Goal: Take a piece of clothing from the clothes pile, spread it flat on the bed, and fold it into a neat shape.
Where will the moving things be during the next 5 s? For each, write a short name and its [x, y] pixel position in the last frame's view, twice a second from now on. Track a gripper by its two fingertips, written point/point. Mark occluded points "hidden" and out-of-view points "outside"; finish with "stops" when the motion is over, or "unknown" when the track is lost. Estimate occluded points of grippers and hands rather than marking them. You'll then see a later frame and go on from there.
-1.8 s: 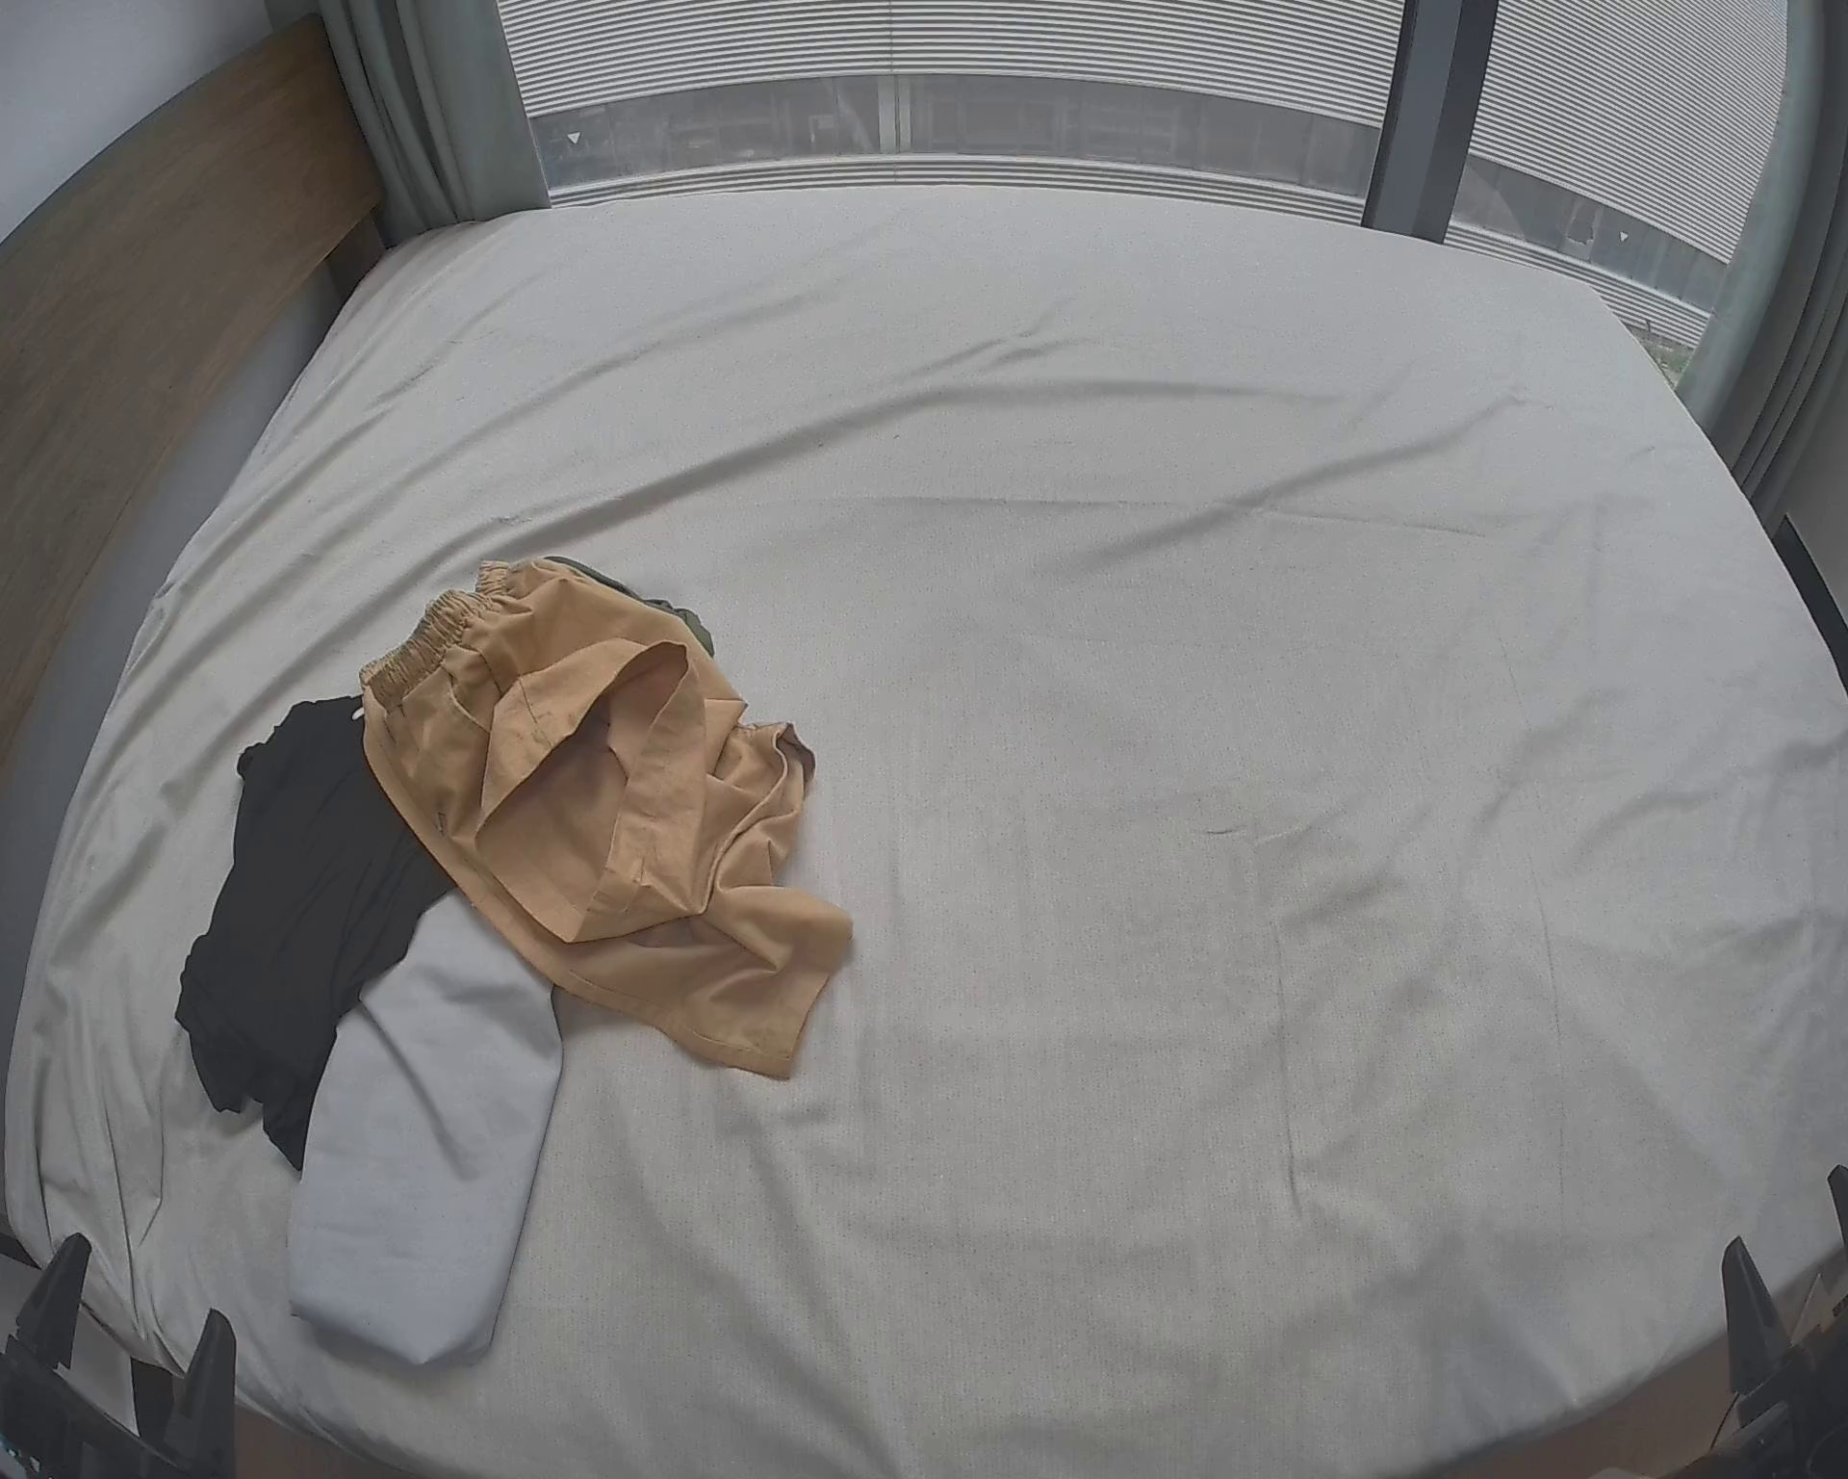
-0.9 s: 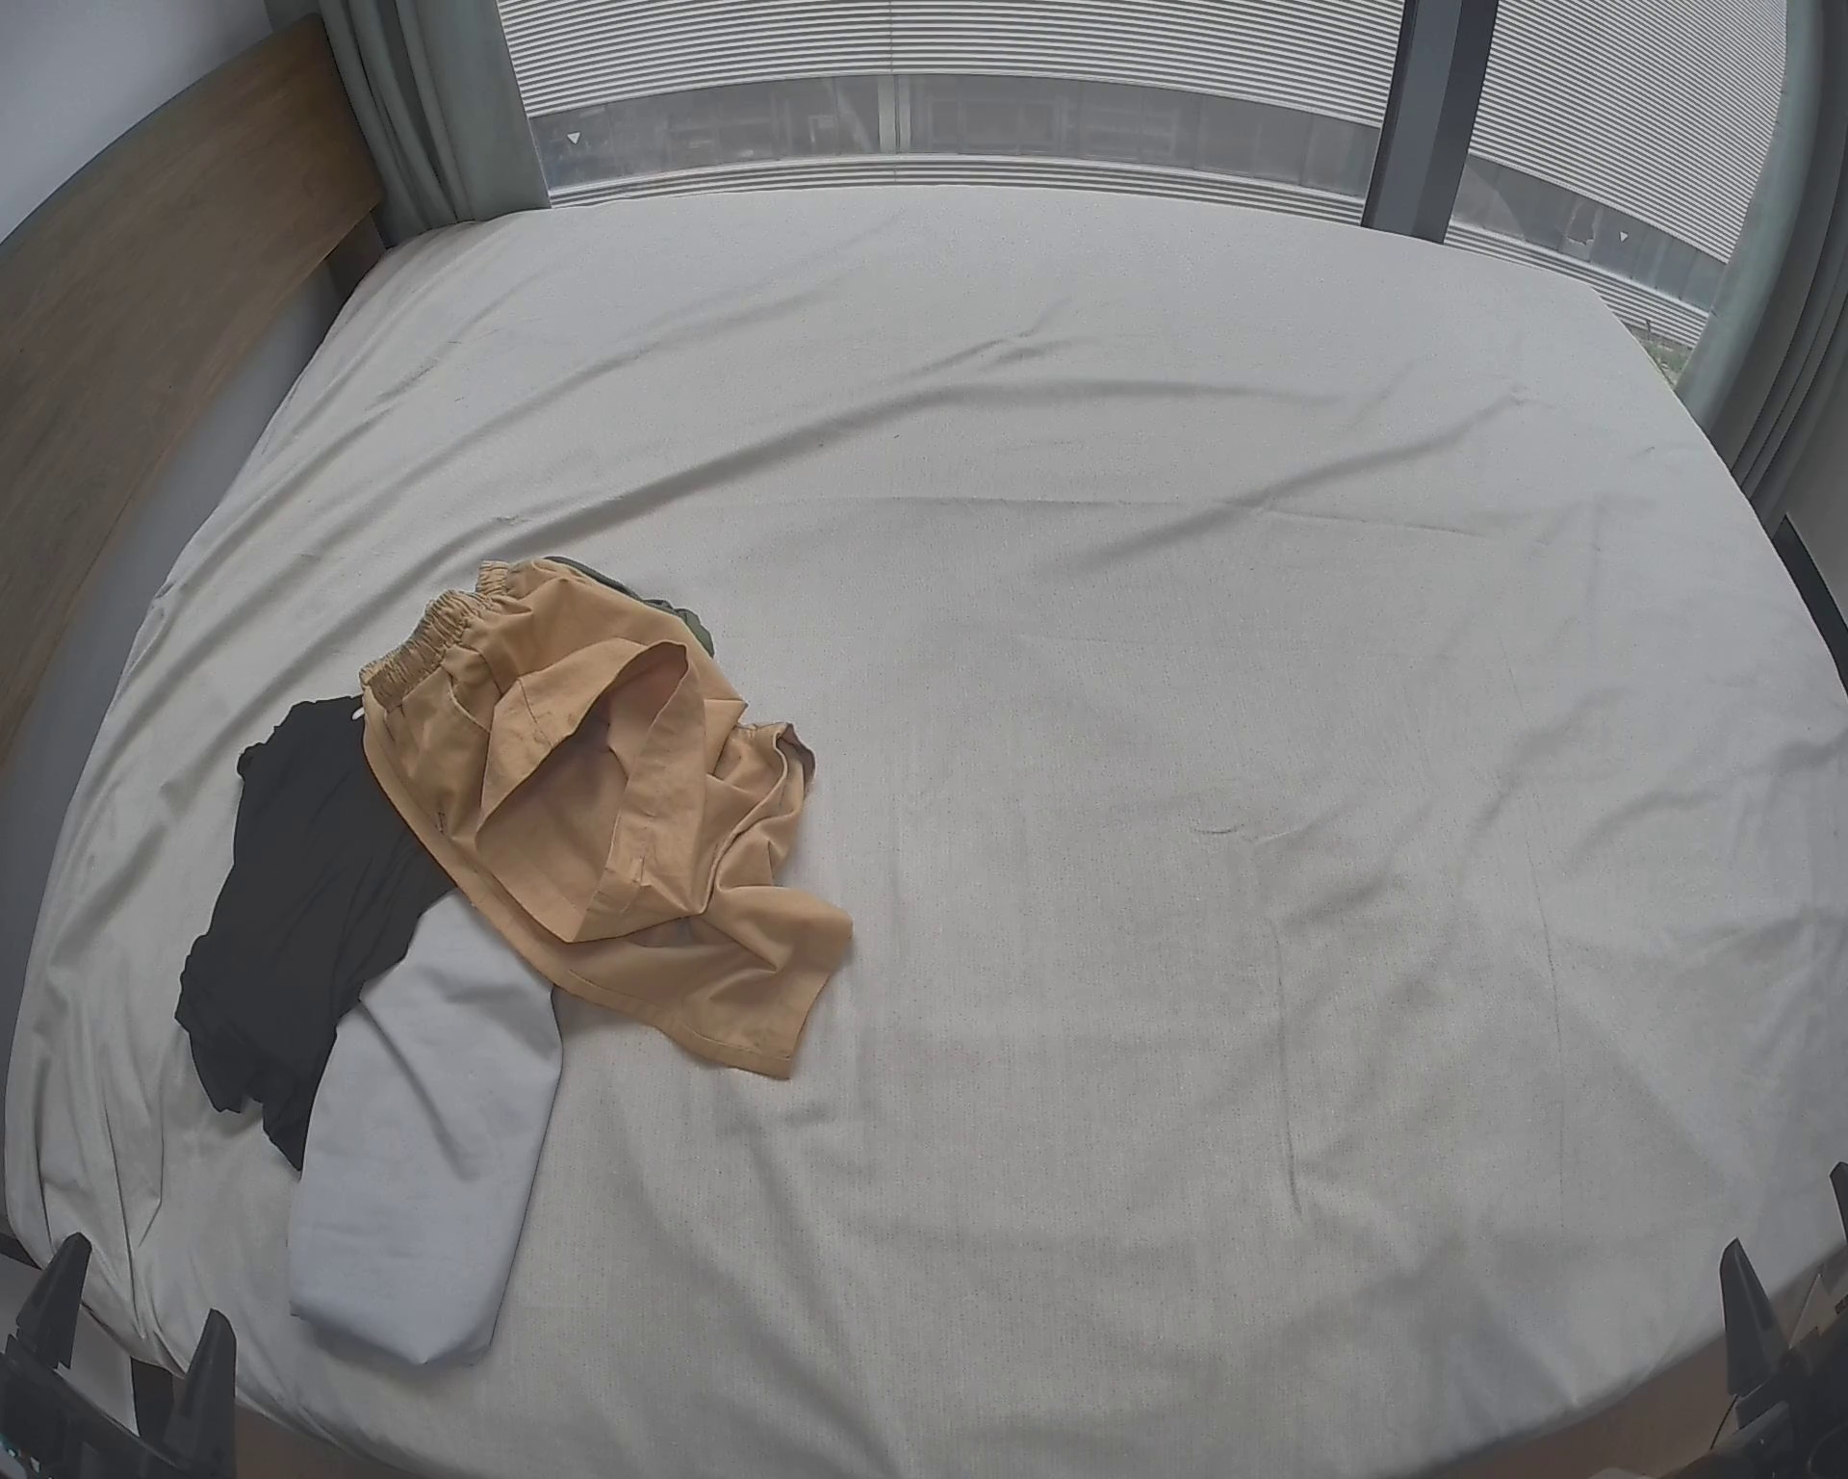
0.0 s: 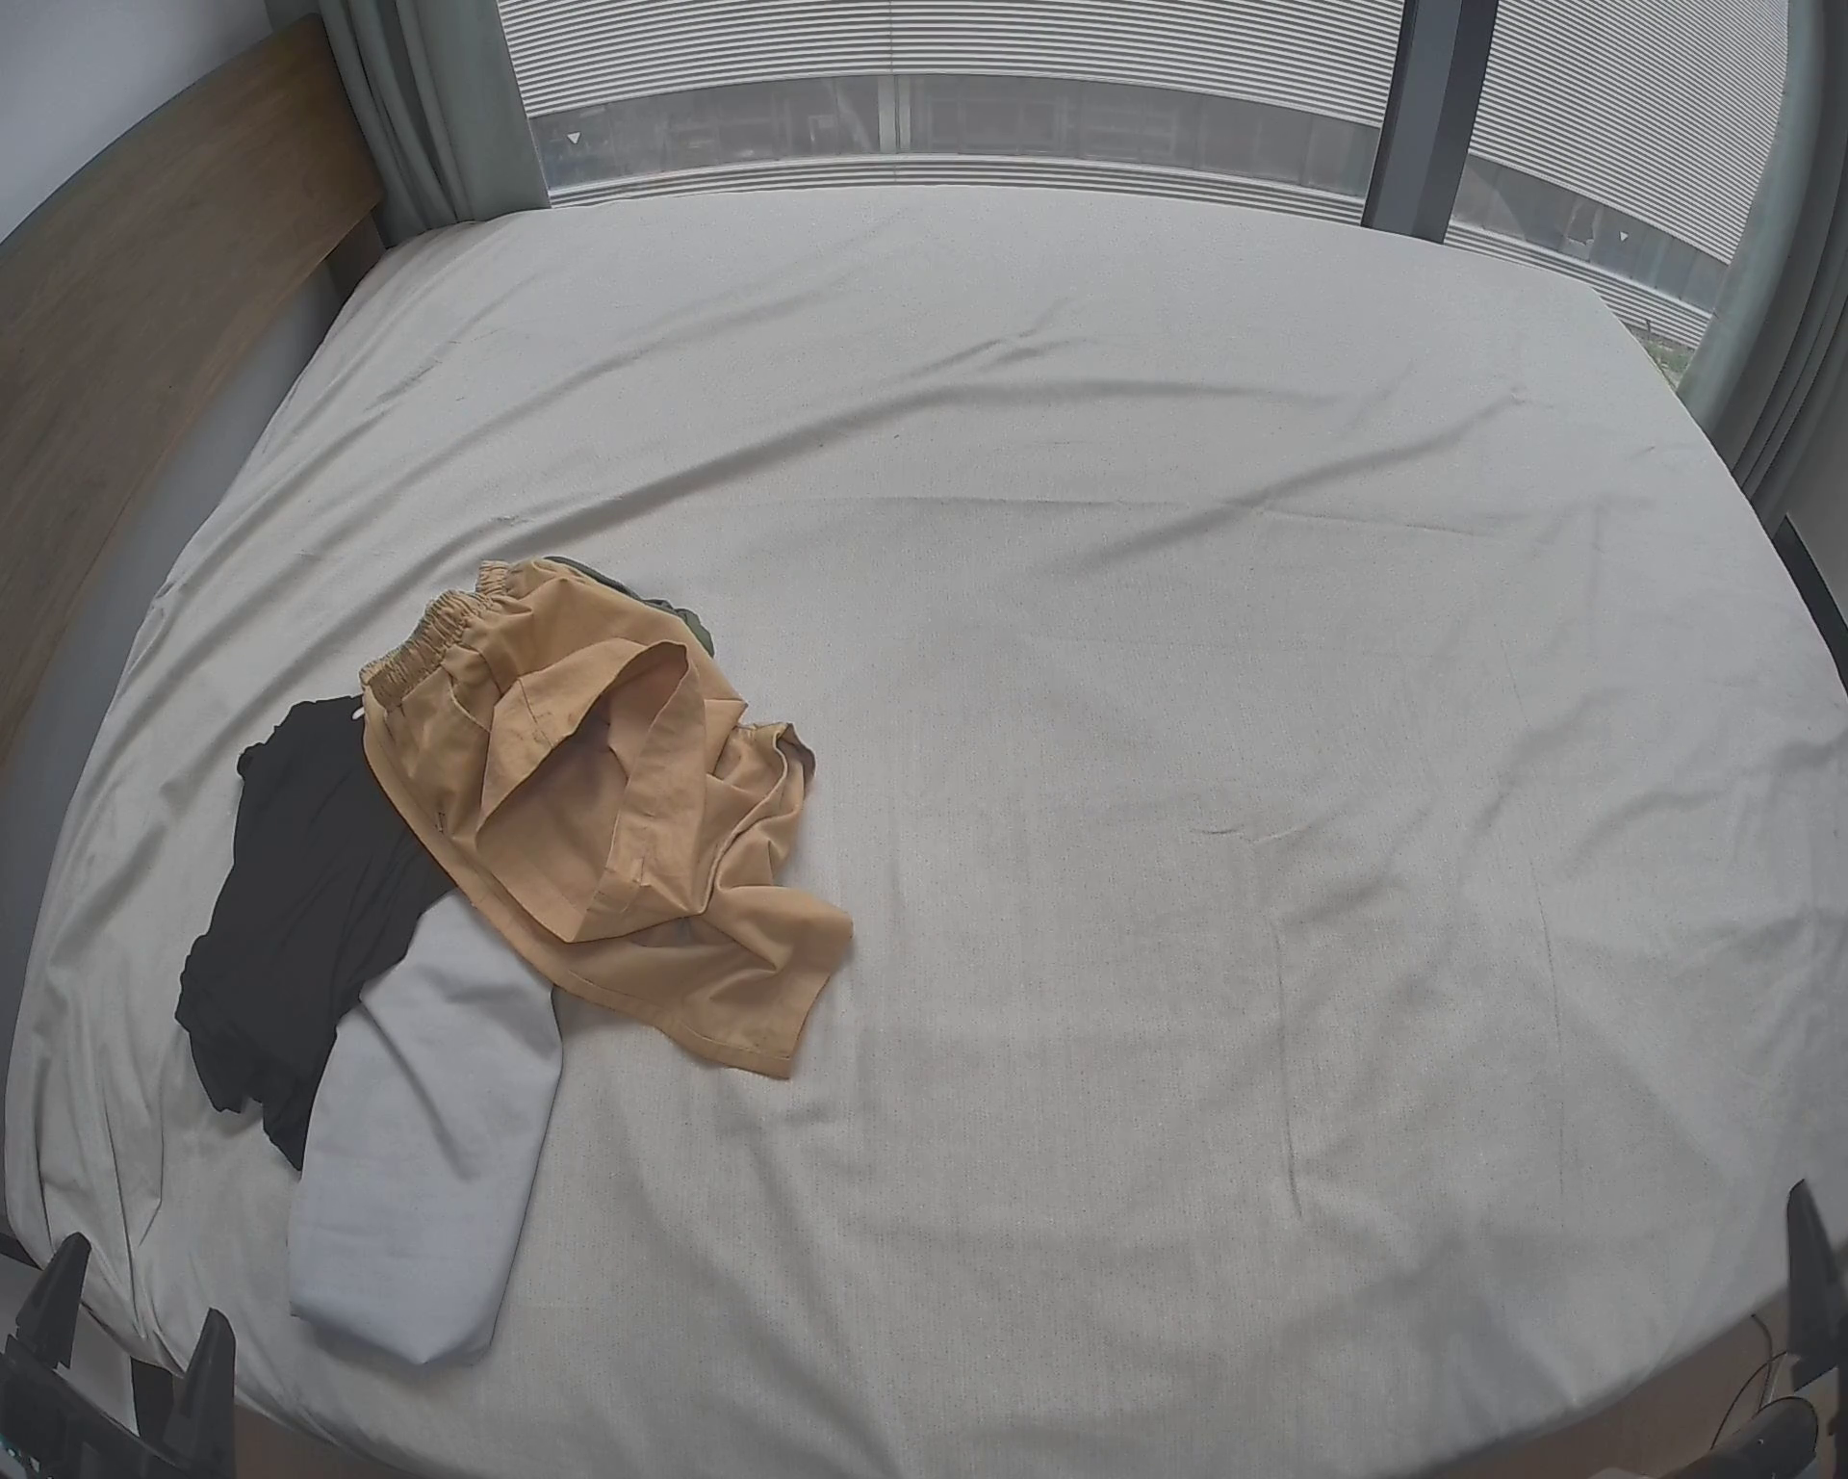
robot's right gripper: [1831, 1149]/outside outside [1723, 762]/[1758, 747] [1563, 812]/[1608, 799] [1289, 835]/[1388, 814] [1072, 901]/[1203, 877] [878, 941]/[1021, 940] [805, 956]/[944, 960] [738, 999]/[875, 999] [710, 1023]/[843, 1024] [684, 1033]/[813, 1035]

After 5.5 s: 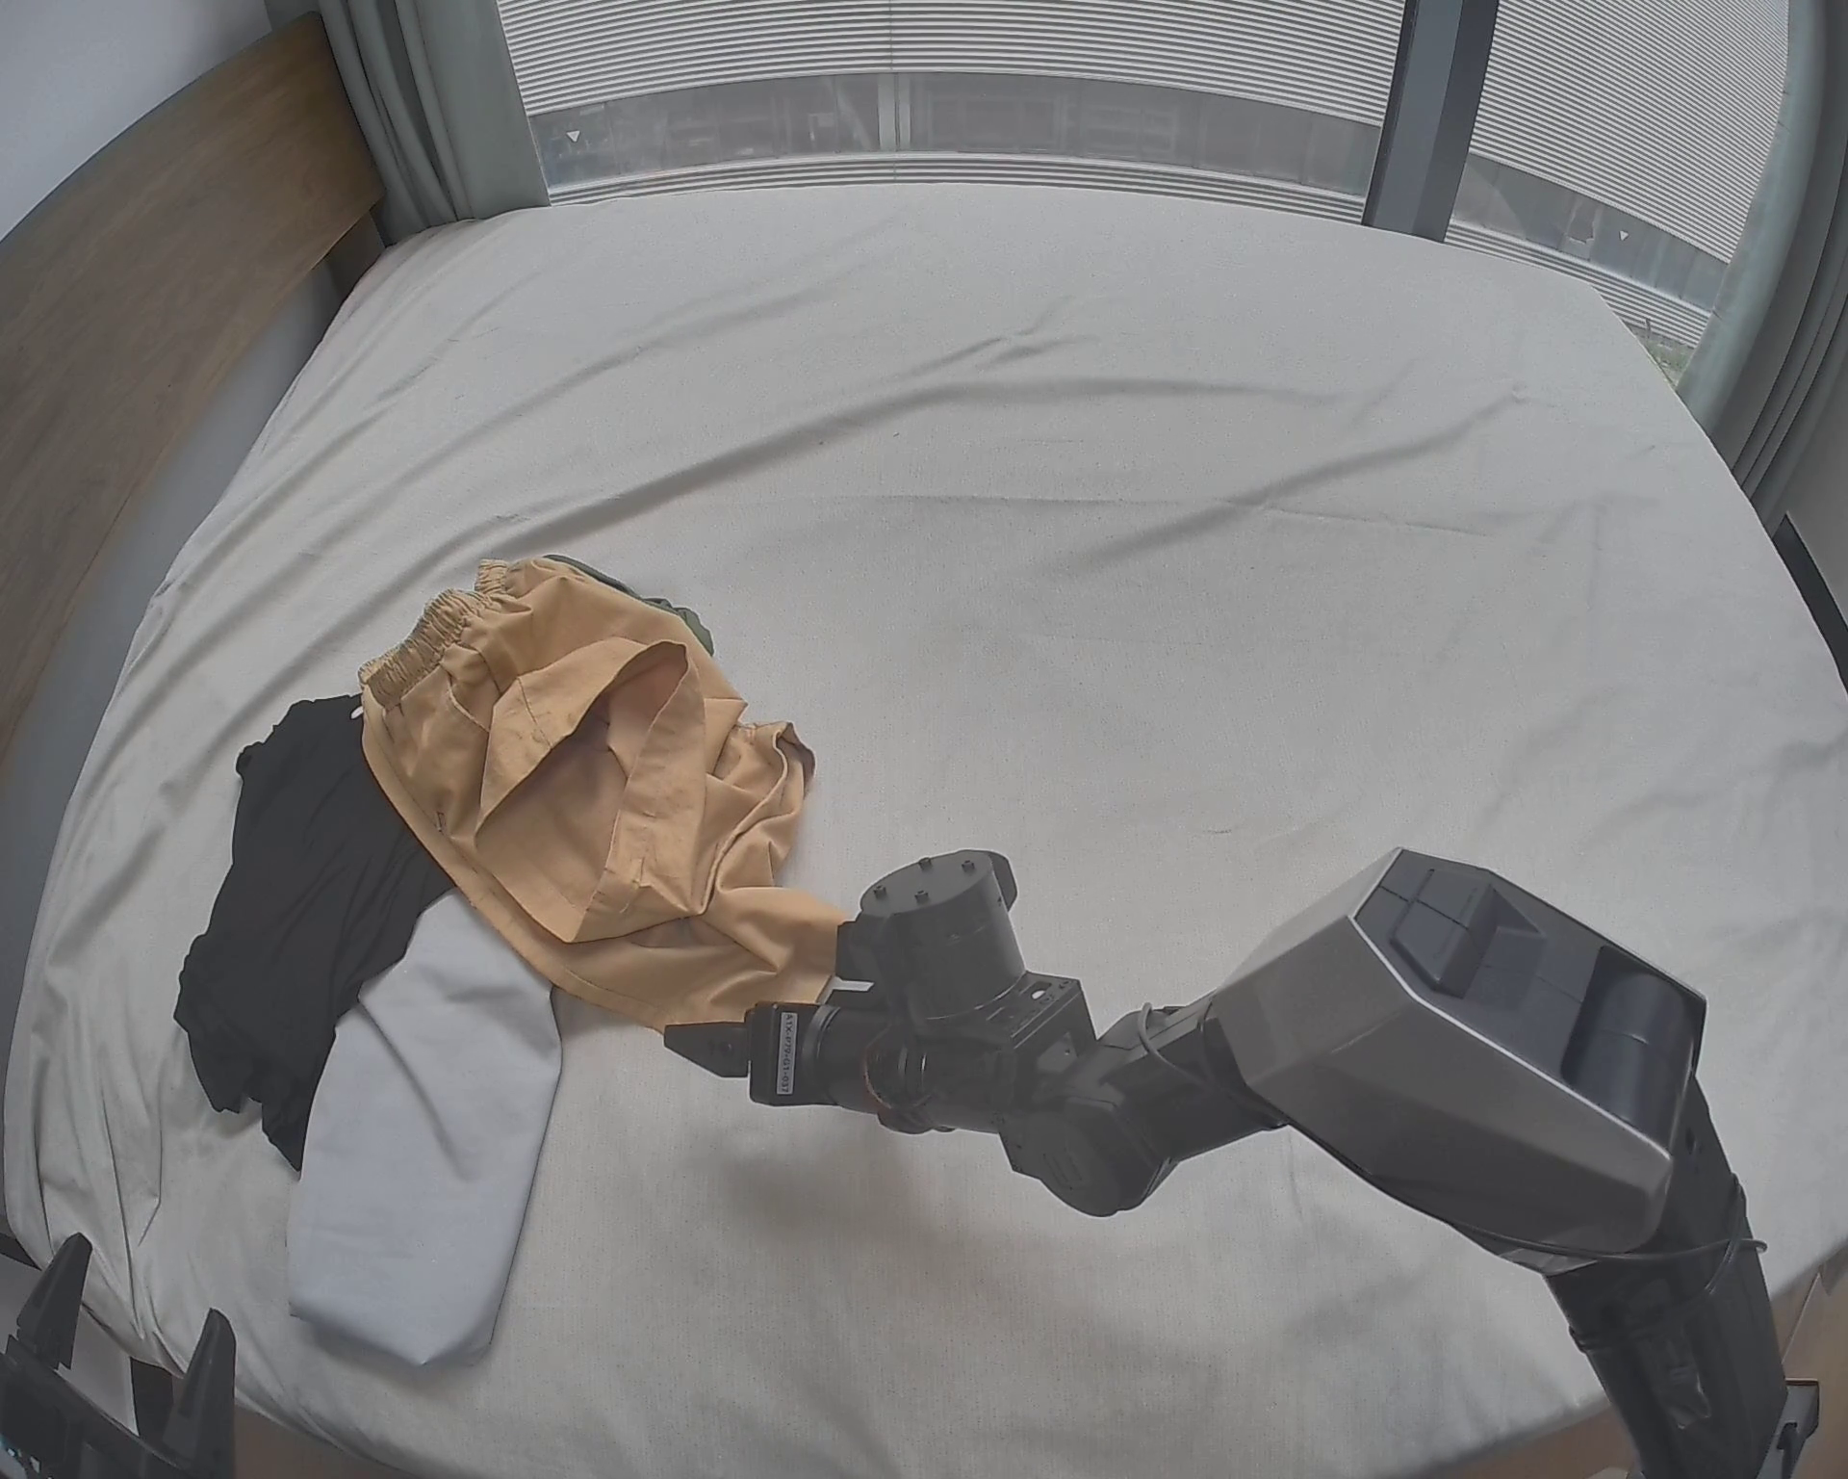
tan shorts: [609, 809] [609, 809] [612, 810] [624, 817] [641, 829] [679, 870] [725, 927] [768, 979] [843, 1049] [911, 1098] [963, 1113]
robot's right gripper: [671, 1026]/[797, 1029] [733, 1036]/[751, 1037] [769, 1048]/[776, 1049] [828, 1059]/[835, 1059] [884, 1080]/[891, 1080] [959, 1138]/[966, 1138] [1037, 1195]/[1045, 1194] [1098, 1245]/[1105, 1244] [1207, 1291]/[1214, 1289] [1300, 1293]/[1306, 1292] [1375, 1263]/[1381, 1262]

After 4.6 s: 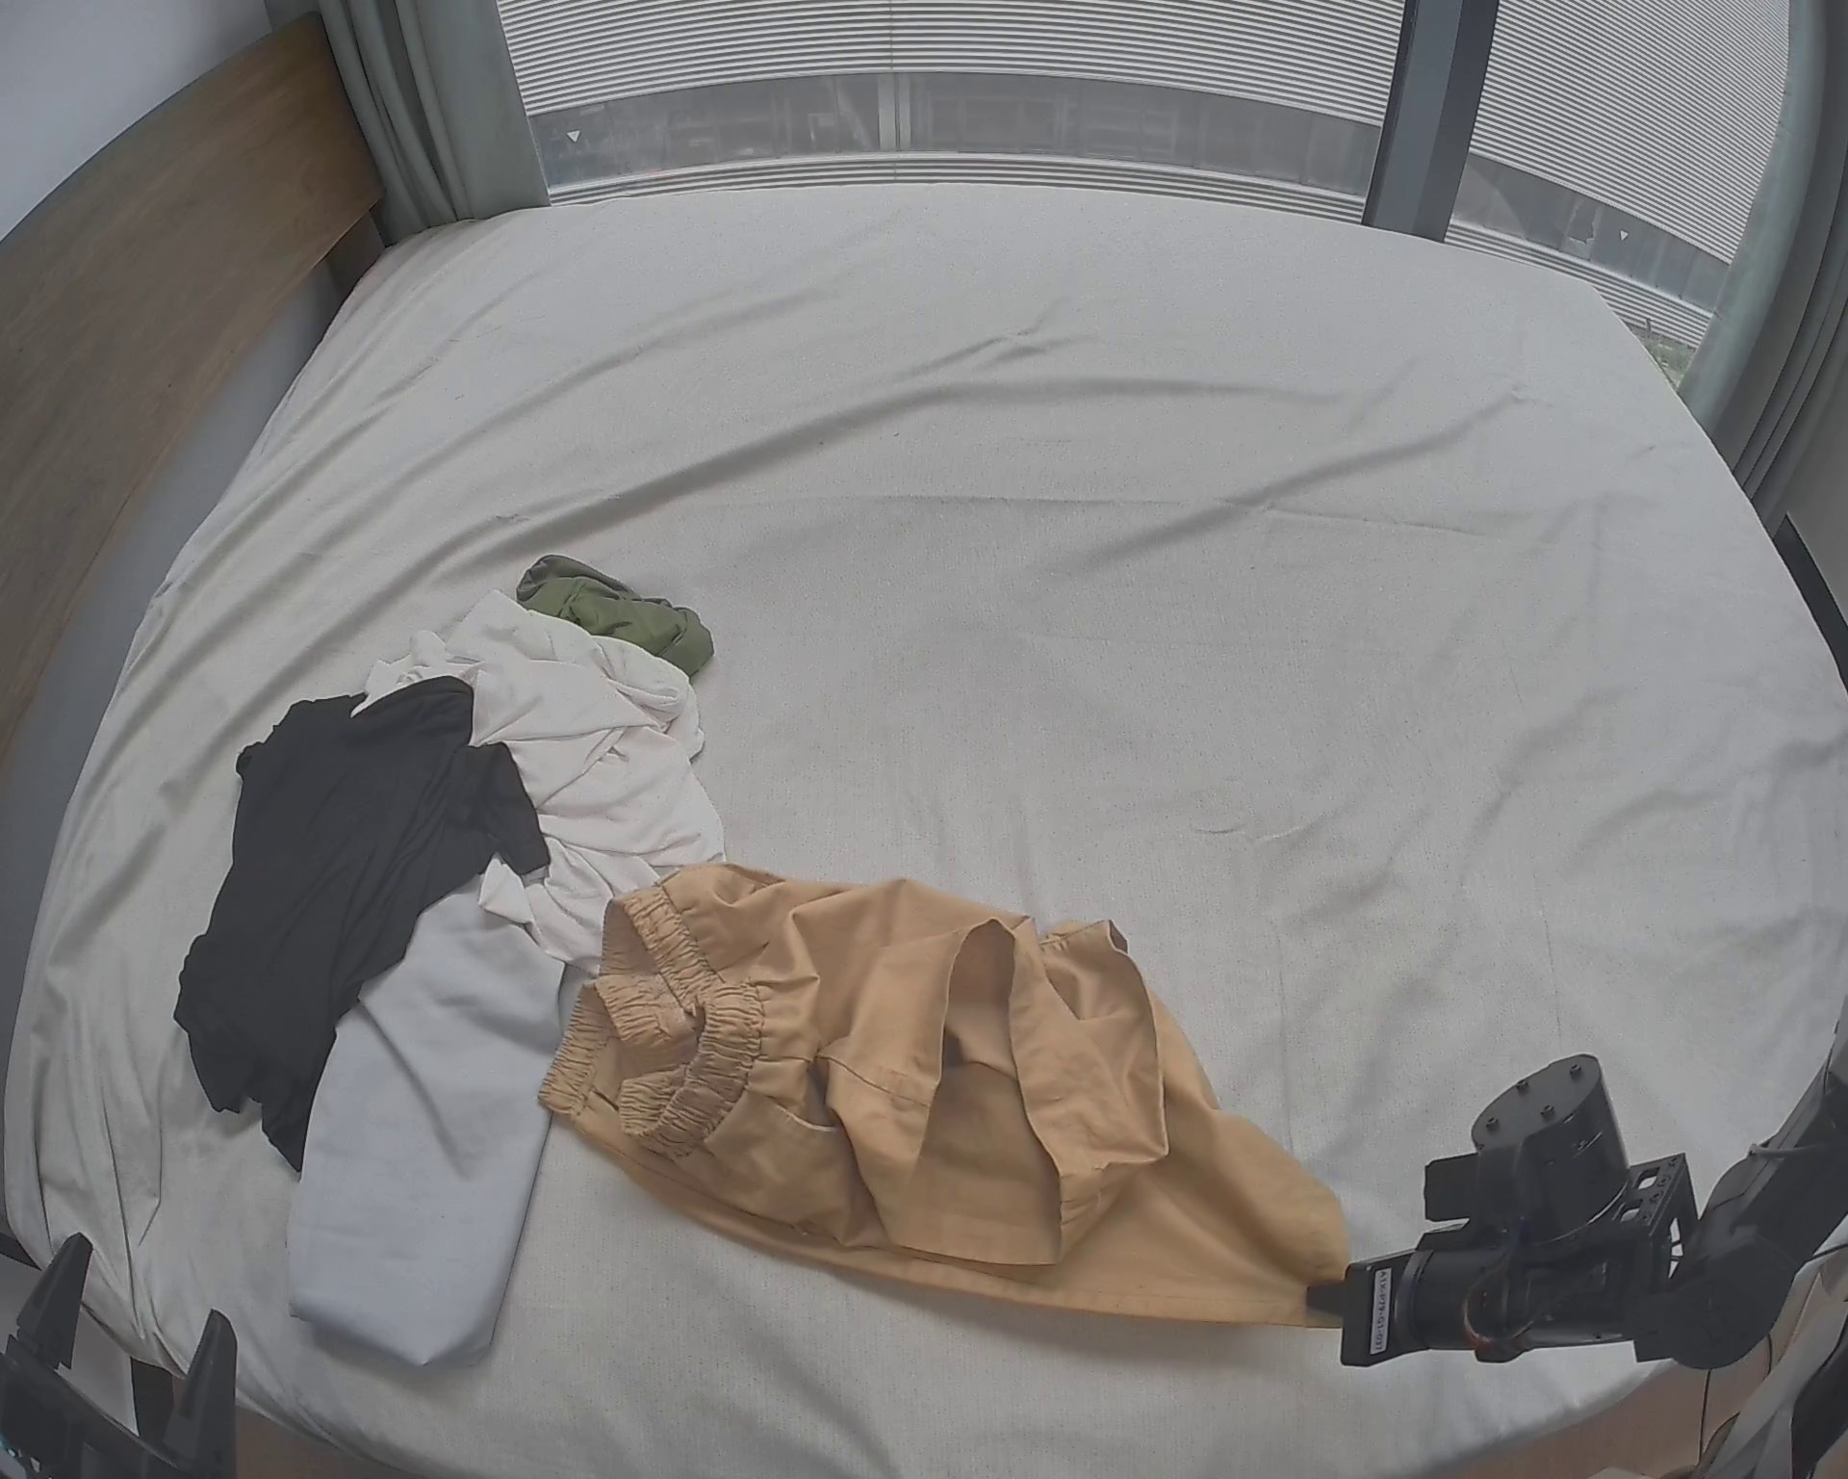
tan shorts: [924, 1106] [973, 1115] [1007, 1117] [1032, 1125] stops
robot's right gripper: [1318, 1284]/[1325, 1283] [1386, 1255]/[1392, 1254] [1435, 1229]/[1441, 1228] [1460, 1215]/[1465, 1215] [1434, 1193]/[1500, 1191] [1436, 1081]/[1533, 1072] [1309, 1081]/[1410, 1036] [1157, 1106]/[1273, 1063] [1053, 1159]/[1175, 1113] [1000, 1174]/[1124, 1131] [1041, 1148]/[1058, 1143]

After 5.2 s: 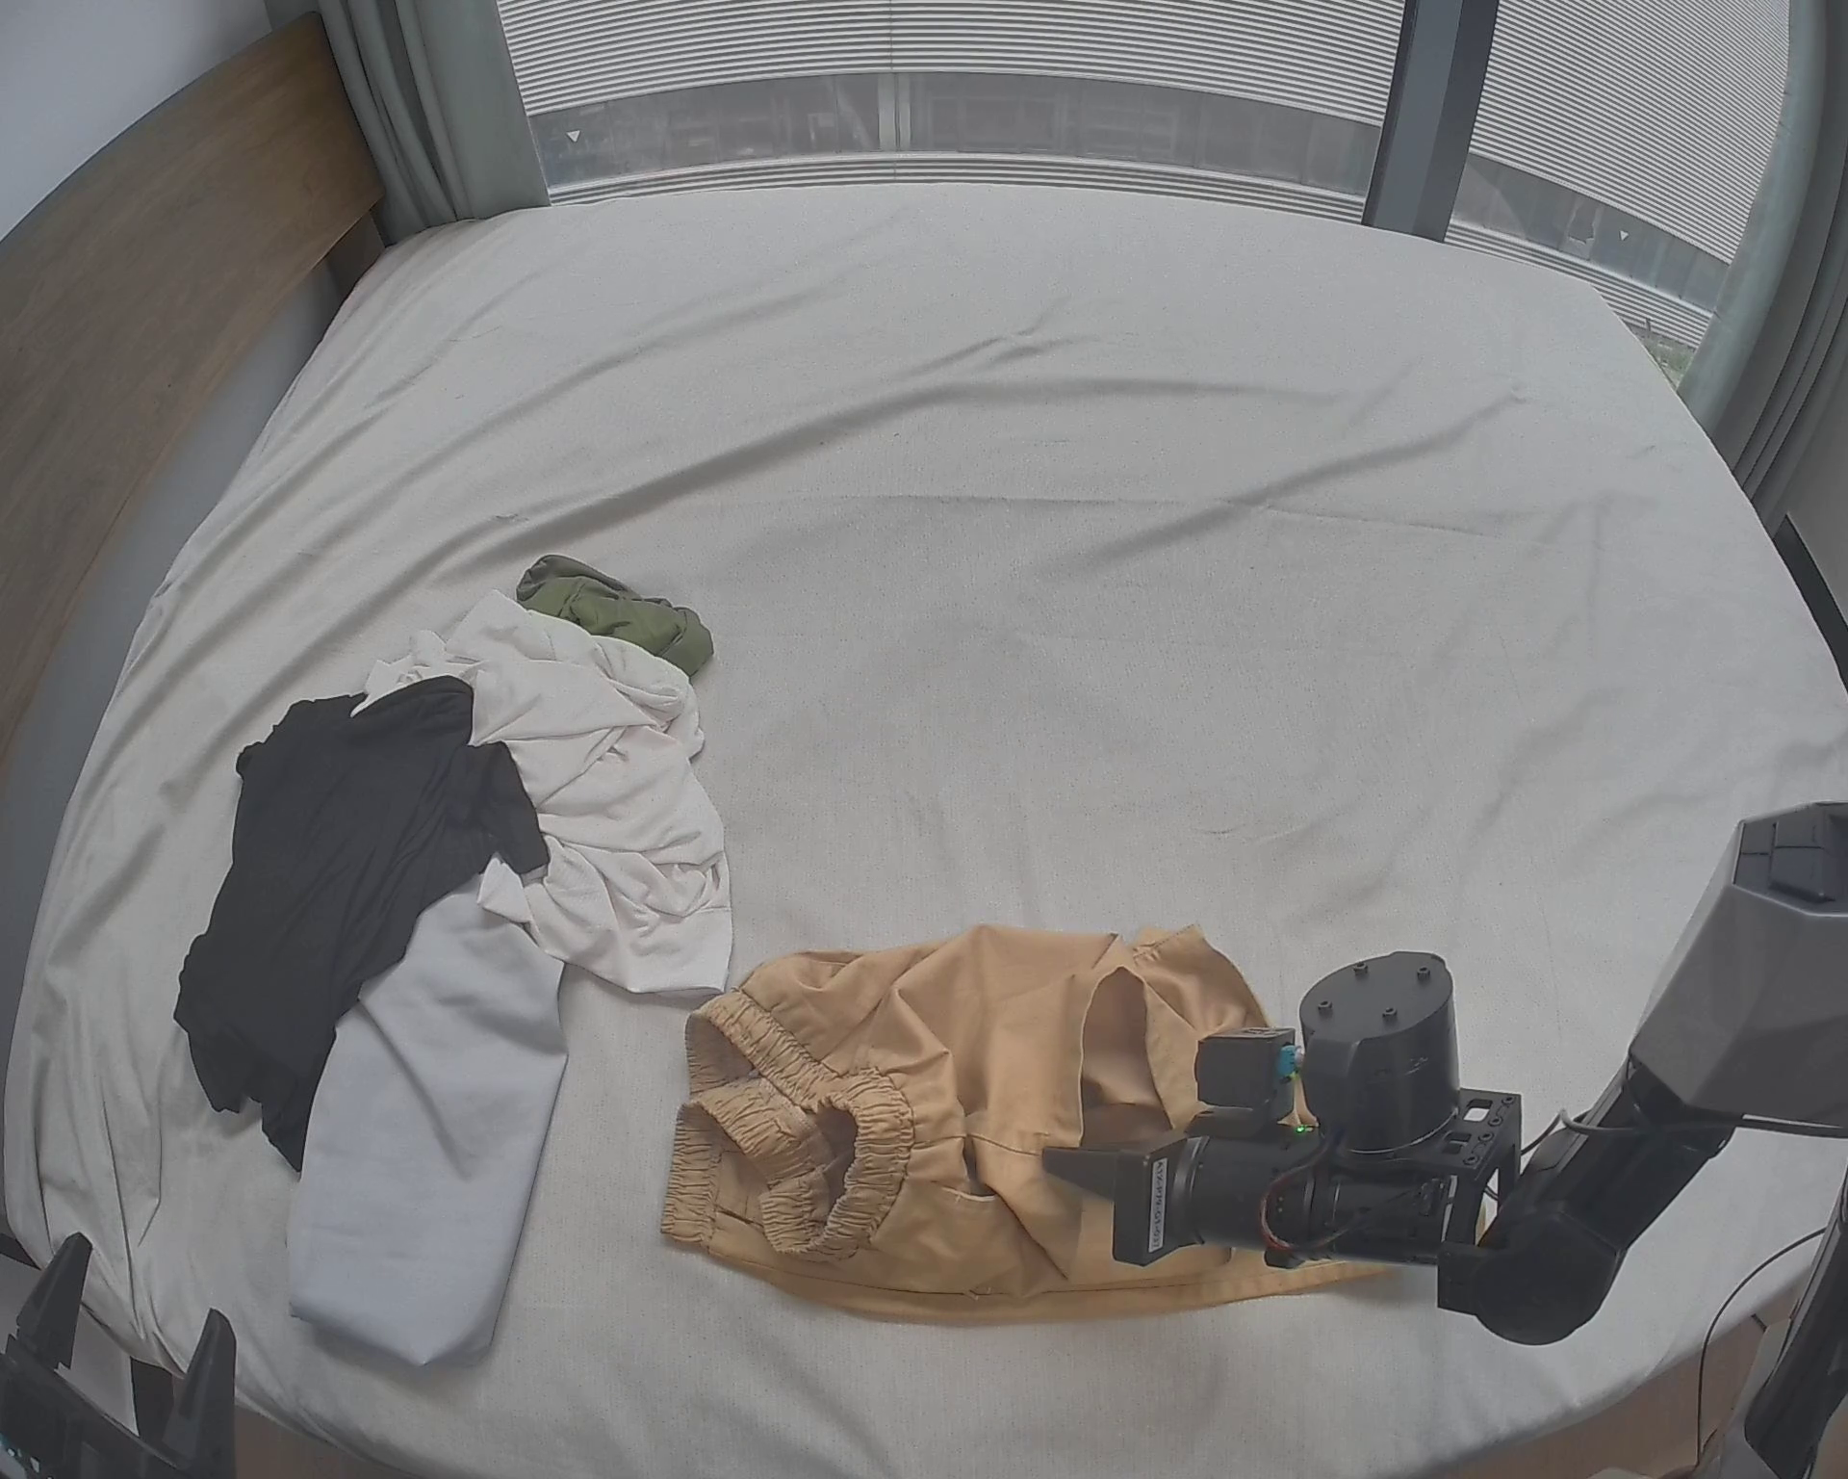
robot's right gripper: [1050, 1149]/[1057, 1147] [1163, 1138]/[1170, 1136] [1269, 1091]/[1274, 1090] [1312, 1065]/[1316, 1065] [1279, 1065]/[1282, 1066] [1267, 1075]/[1274, 1077] [1205, 1094]/[1254, 1094] [1102, 1173]/[1156, 1132] [1019, 1178]/[1082, 1132] [979, 1174]/[1052, 1126] [981, 1142]/[1031, 1115]

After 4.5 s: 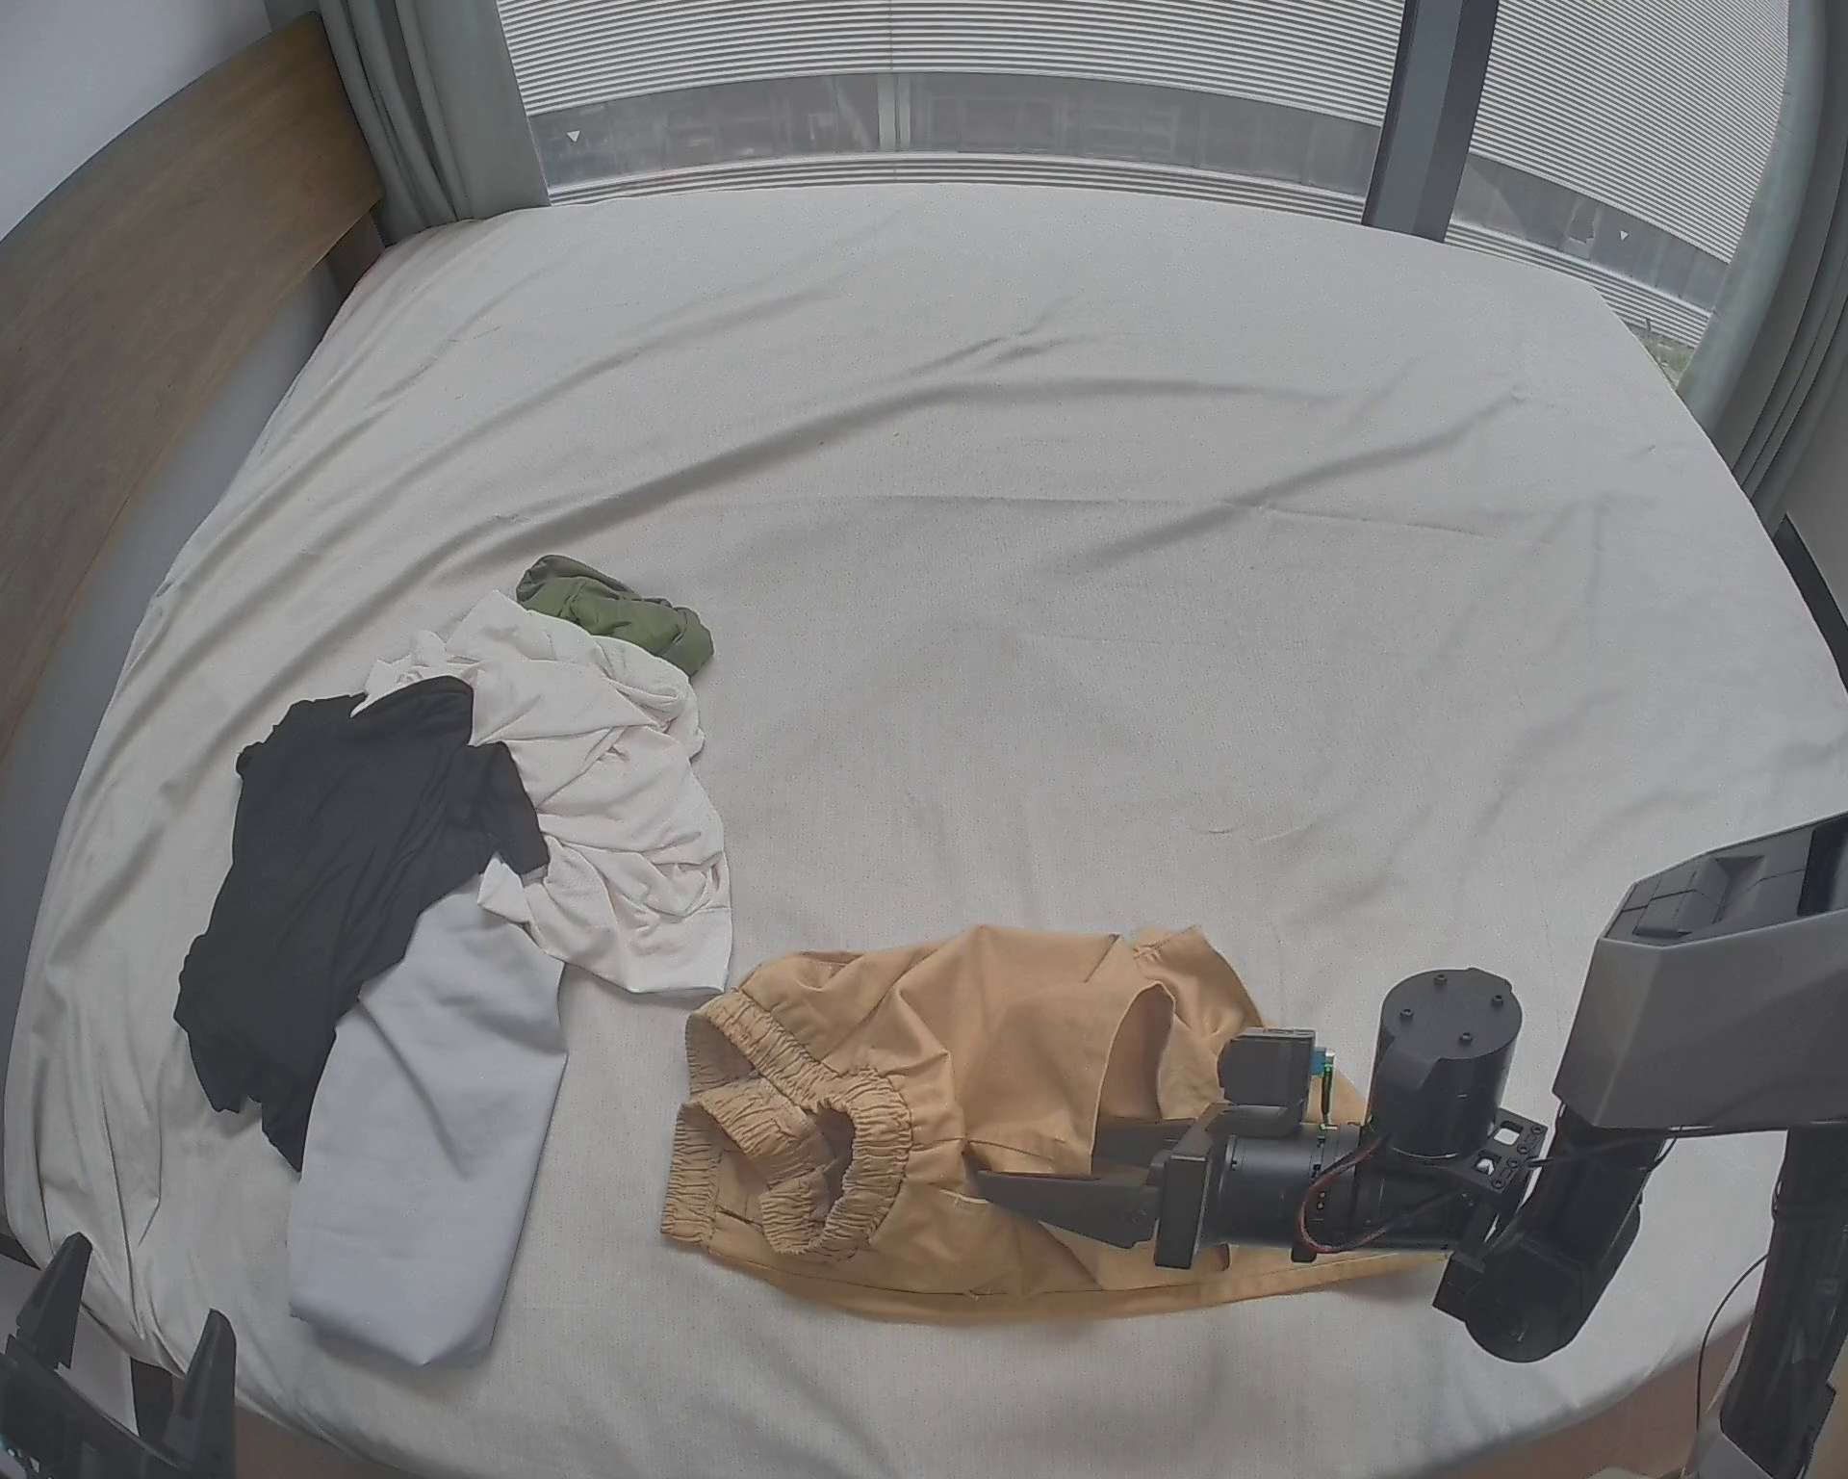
tan shorts: [1039, 1127] [1039, 1127] [1039, 1127] [1041, 1127] [1044, 1125] [1051, 1120] [1064, 1112] stops
robot's left gripper: [85, 1236]/[215, 1313] [84, 1236]/[215, 1313] [85, 1236]/[215, 1313] [85, 1236]/[219, 1317] [34, 1185]/[162, 1281] [5, 994]/[92, 1137] [284, 806]/[344, 869] [446, 918]/[545, 972] [522, 985]/[630, 1049] [584, 1060]/[699, 1133] [618, 1088]/[735, 1163]
robot's right gripper: [980, 1174]/[1054, 1127] [976, 1147]/[1036, 1114] [1022, 1133]/[1026, 1131] [1114, 1117]/[1118, 1115] [1179, 1065]/[1183, 1064] [1248, 972]/[1251, 971] [1311, 916]/[1312, 915] [1371, 892]/[1372, 892] [1387, 900]/[1388, 901] [1378, 923]/[1378, 924] [1364, 946]/[1365, 946]

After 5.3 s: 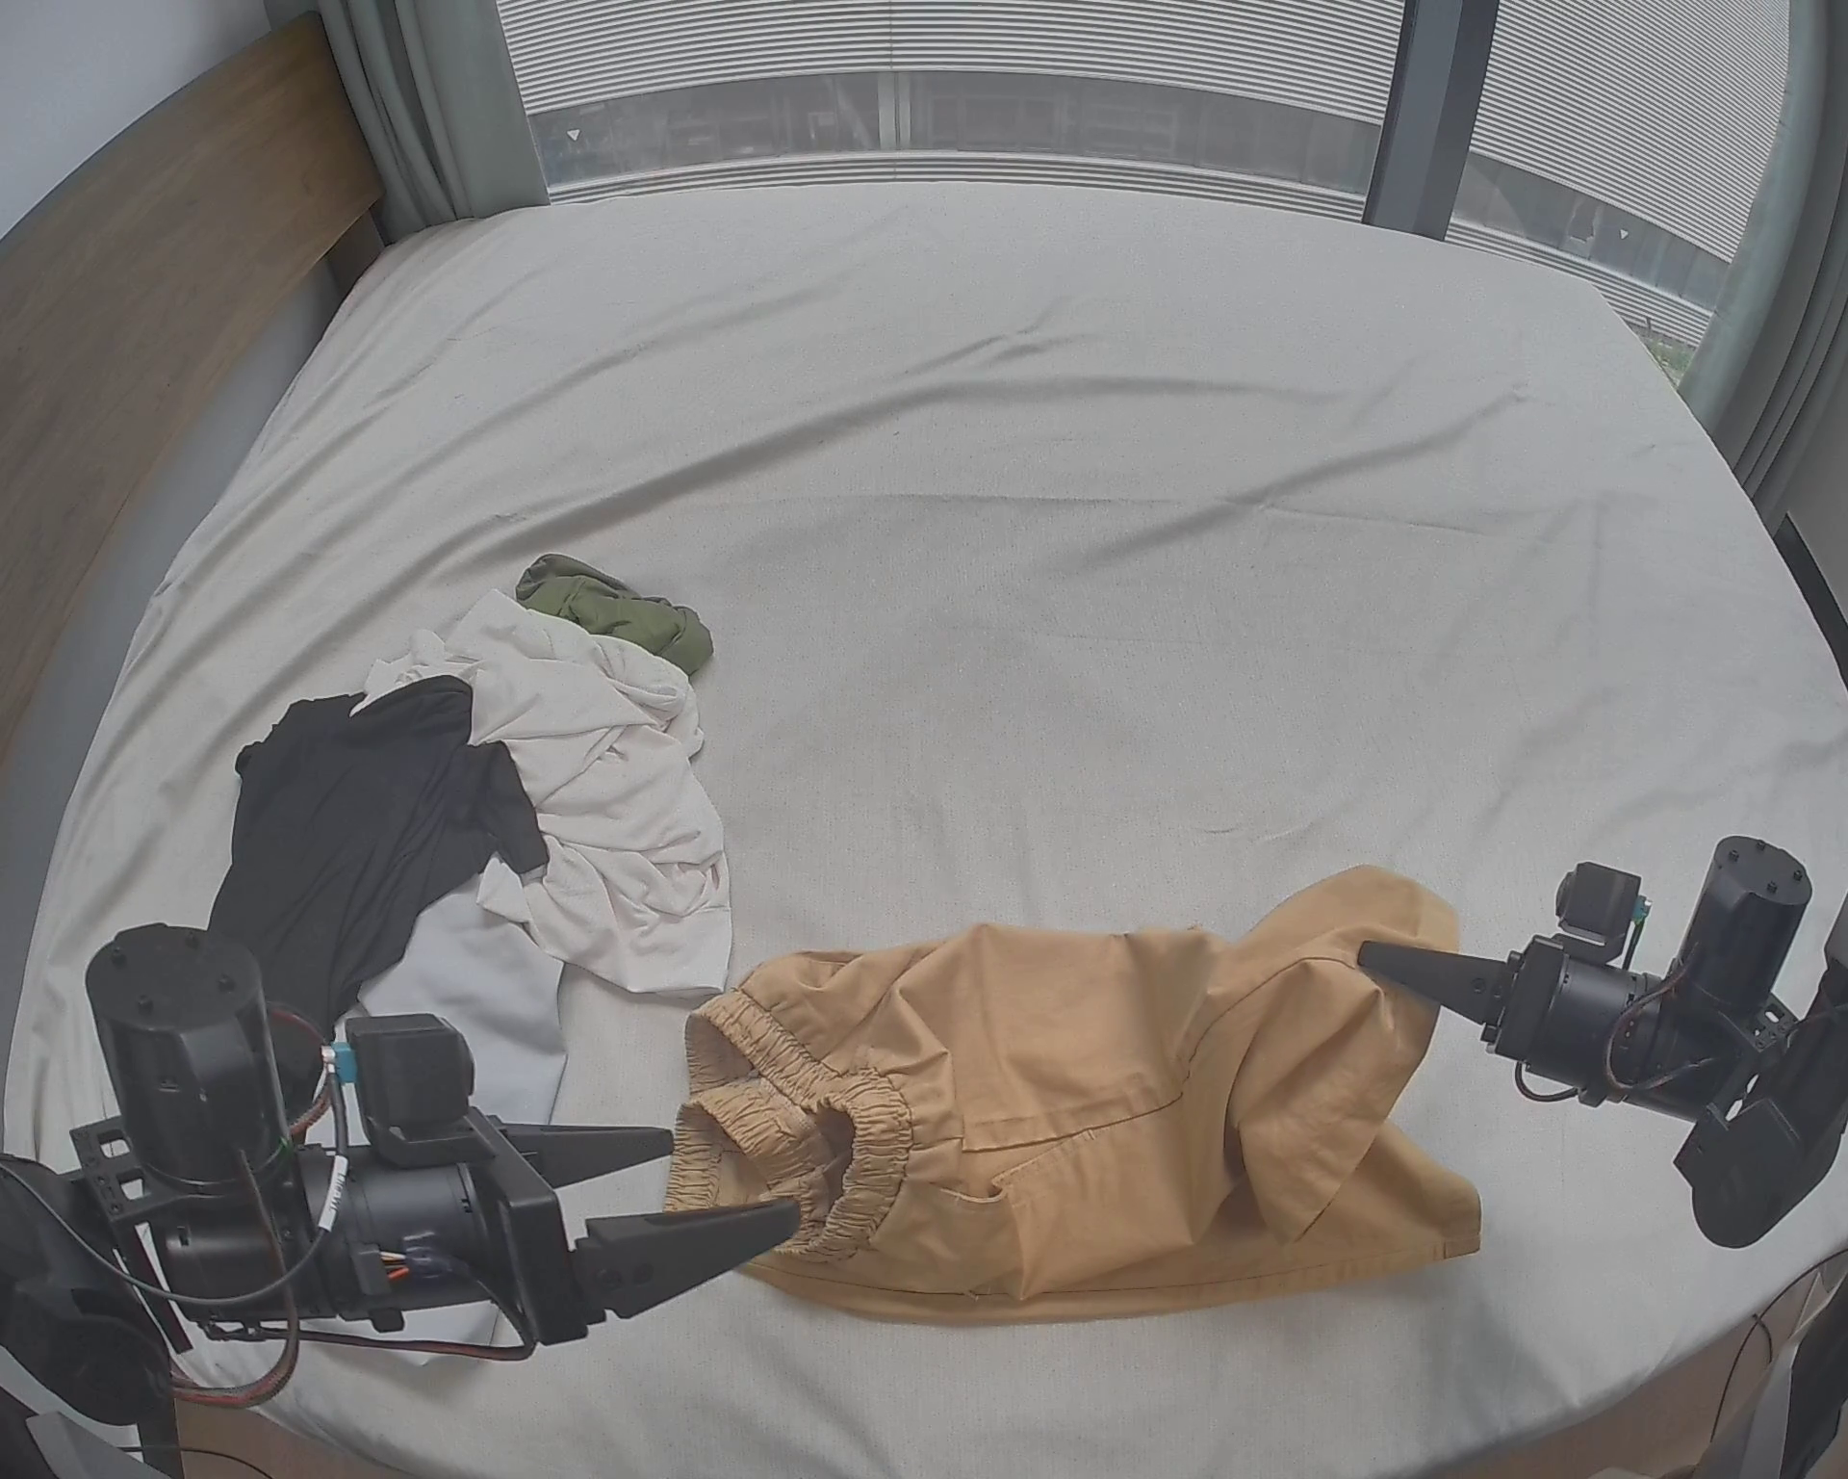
tan shorts: [1071, 1109] [1073, 1109] [1074, 1109] [1074, 1109] [1074, 1109] [1074, 1109] [1074, 1104] [1070, 1094] [1066, 1075] [1067, 1051] [1068, 1031]
robot's left gripper: [677, 1138]/[798, 1213] [762, 1125]/[881, 1190] [799, 1152]/[920, 1203] [848, 1147]/[969, 1197] [883, 1141]/[1004, 1190] [944, 1155]/[958, 1161] [937, 1114]/[945, 1117] [874, 953]/[881, 954] [832, 882]/[840, 883] [796, 806]/[803, 806] [754, 773]/[760, 773]
robot's right gripper: [1367, 945]/[1368, 946] [1379, 936]/[1380, 936] [1382, 932]/[1383, 933] [1384, 928]/[1385, 929] [1388, 921]/[1388, 922] [1389, 918]/[1390, 920] [1390, 918]/[1391, 919] [1390, 915]/[1391, 917] [1419, 878]/[1419, 879] [1449, 837]/[1448, 838] [1483, 797]/[1483, 799]

